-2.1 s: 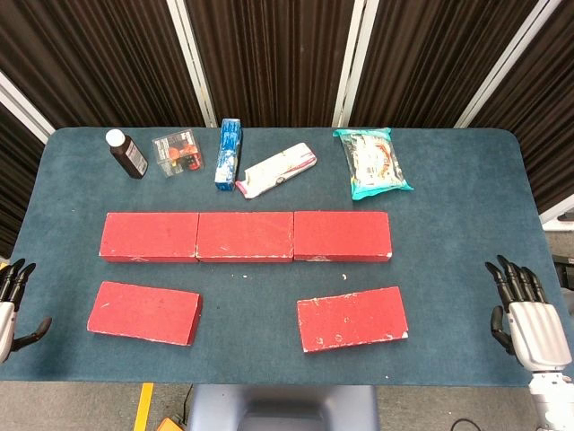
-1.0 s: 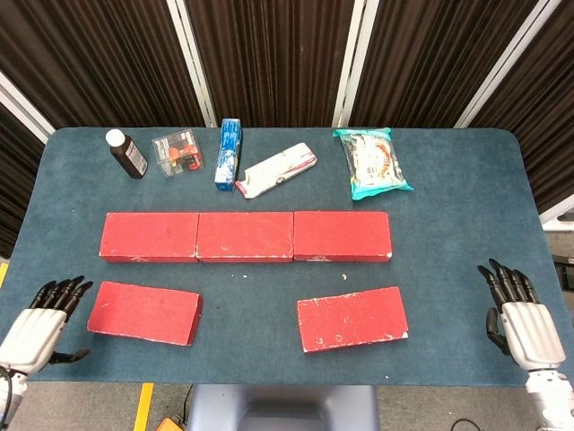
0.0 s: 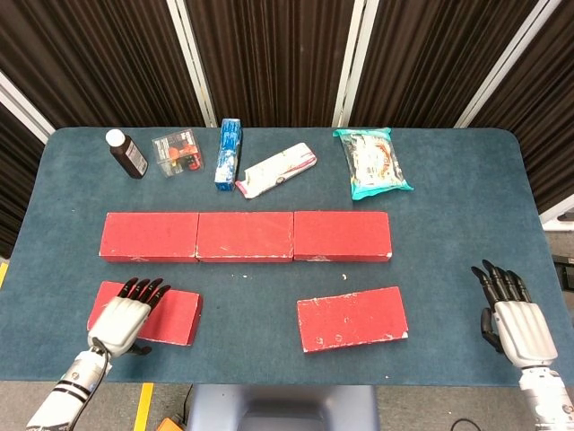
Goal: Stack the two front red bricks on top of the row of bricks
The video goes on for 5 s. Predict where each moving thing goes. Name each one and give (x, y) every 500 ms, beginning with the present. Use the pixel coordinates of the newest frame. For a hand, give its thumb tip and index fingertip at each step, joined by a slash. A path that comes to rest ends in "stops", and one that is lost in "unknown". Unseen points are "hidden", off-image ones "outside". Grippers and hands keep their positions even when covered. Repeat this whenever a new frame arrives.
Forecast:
red brick: (144, 313) (144, 313) (144, 312) (144, 312) (143, 311) (143, 310) (136, 304) (148, 281) (197, 243) (204, 218) (191, 228)
left robot hand: (150, 349)/(170, 286) (156, 347)/(174, 286) (153, 342)/(169, 282) (141, 339)/(155, 279) (135, 339)/(148, 280) (134, 337)/(146, 279) (127, 332)/(138, 272) (139, 310)/(148, 247) (187, 271)/(198, 209) (197, 244)/(200, 185) (184, 252)/(187, 196)
right robot hand: (486, 309)/(472, 268) (486, 309)/(472, 268) (484, 309)/(470, 268) (482, 310)/(467, 269) (480, 311)/(465, 269) (478, 311)/(464, 269) (478, 310)/(464, 269) (478, 310)/(463, 269) (474, 311)/(458, 271) stops

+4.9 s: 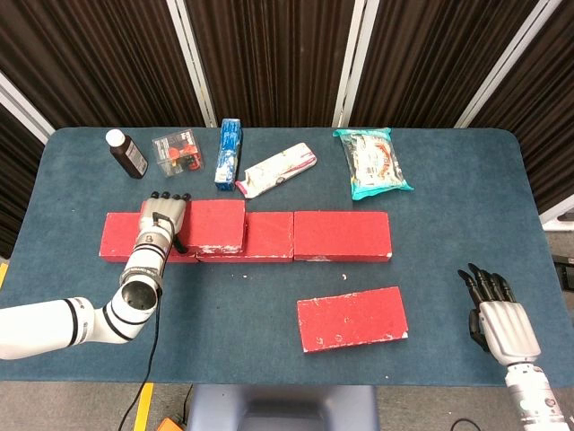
left robot hand: (185, 251)/(187, 195) (179, 253)/(184, 199) (178, 255)/(182, 201) (185, 257)/(187, 203) (188, 257)/(190, 203) (189, 257)/(191, 203) (188, 256)/(191, 202) (187, 259)/(191, 205) (189, 259)/(196, 201) (127, 284)/(122, 224) (67, 329)/(48, 269)
right robot hand: (474, 311)/(458, 271) (473, 311)/(457, 271) (472, 311)/(457, 271) (472, 311)/(457, 271) (473, 311)/(457, 270) (474, 311)/(458, 270) (474, 311)/(458, 270) (473, 311)/(458, 270) (472, 311)/(457, 270) (468, 313)/(453, 273) (439, 348)/(425, 287)

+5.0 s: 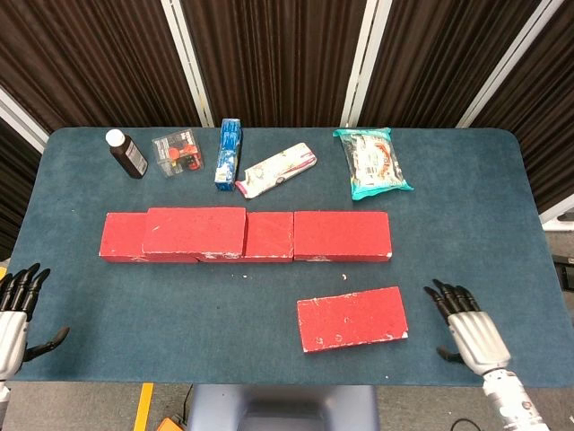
red brick with white chips: (352, 319) (352, 319) (352, 318) (350, 315) (343, 310) (340, 256) (329, 226) (314, 228) (306, 231) (301, 231) (298, 230)
left robot hand: (67, 329)/(48, 269) (51, 330)/(25, 270) (47, 330)/(17, 271) (42, 331)/(11, 272) (42, 331)/(11, 273) (43, 331)/(12, 273) (42, 331)/(12, 272) (39, 330)/(7, 273) (37, 330)/(4, 273) stops
right robot hand: (439, 348)/(425, 287) (399, 350)/(370, 290) (364, 344)/(332, 288) (357, 342)/(326, 288) (351, 336)/(319, 283) (345, 284)/(319, 227) (329, 256)/(312, 198) (315, 255)/(296, 201) (309, 257)/(288, 206) (305, 256)/(284, 204) (301, 255)/(280, 203)

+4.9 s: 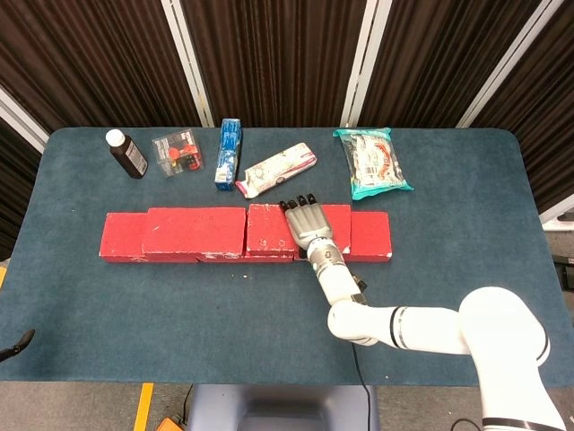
right robot hand: (301, 255)/(281, 203) (299, 254)/(278, 202) (297, 255)/(276, 203) (296, 255)/(275, 203) (295, 256)/(274, 203) (295, 255)/(274, 203) (294, 255)/(274, 202) (294, 256)/(275, 201) (291, 255)/(269, 201) (338, 227)/(323, 173) (356, 225)/(344, 170)

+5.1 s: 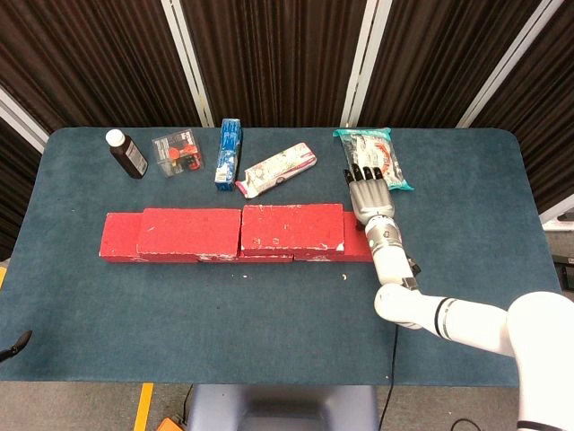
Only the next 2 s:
right robot hand: (359, 226)/(346, 171) (349, 233)/(335, 178) (344, 233)/(329, 180) (345, 234)/(326, 179) (369, 258)/(355, 197)

